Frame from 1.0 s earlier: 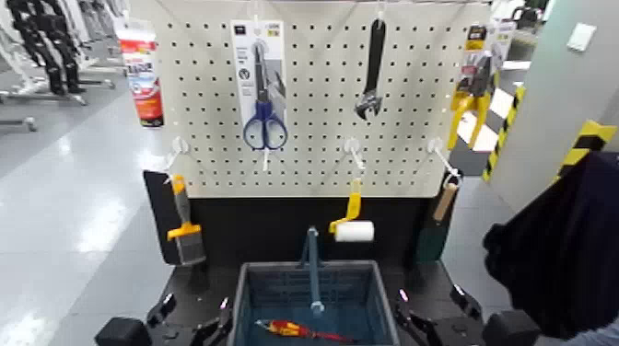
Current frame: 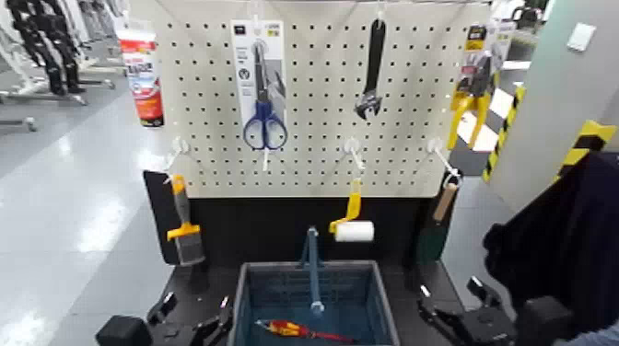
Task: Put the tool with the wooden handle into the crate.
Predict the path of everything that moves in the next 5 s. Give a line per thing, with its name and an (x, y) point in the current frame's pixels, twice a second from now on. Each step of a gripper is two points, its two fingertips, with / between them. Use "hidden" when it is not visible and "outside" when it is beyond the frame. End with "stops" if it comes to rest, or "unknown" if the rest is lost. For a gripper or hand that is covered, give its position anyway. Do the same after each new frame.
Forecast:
robot's right gripper: (420, 296)/(470, 284) (449, 276)/(495, 260) (455, 260)/(493, 241) (456, 248)/(489, 227) (447, 238)/(476, 216) (438, 229)/(465, 207) (430, 221)/(452, 204) (428, 211)/(432, 208) (429, 210)/(431, 208) (431, 211)/(433, 210) (424, 199)/(426, 197)

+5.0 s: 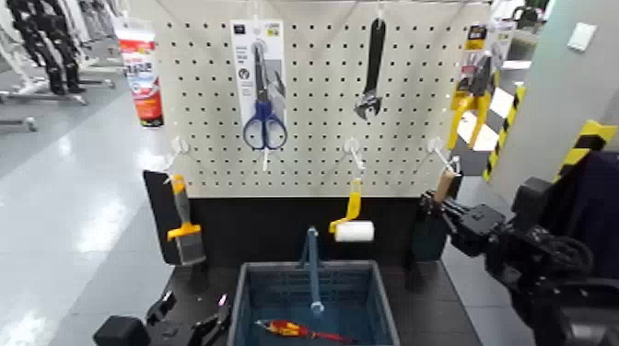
garden trowel with wooden handle: (432, 217) (426, 214) (402, 226) (369, 256) (348, 280) (338, 297) (331, 334) (337, 336) (341, 338) stops
robot's right gripper: (424, 199)/(426, 197) (415, 195)/(417, 193) (393, 211)/(395, 210) (364, 238)/(366, 237) (341, 263)/(343, 262) (333, 272)/(337, 271) (333, 277)/(354, 267) (343, 277)/(375, 262) (374, 276)/(418, 264) (396, 289)/(447, 280) (407, 306)/(465, 299)

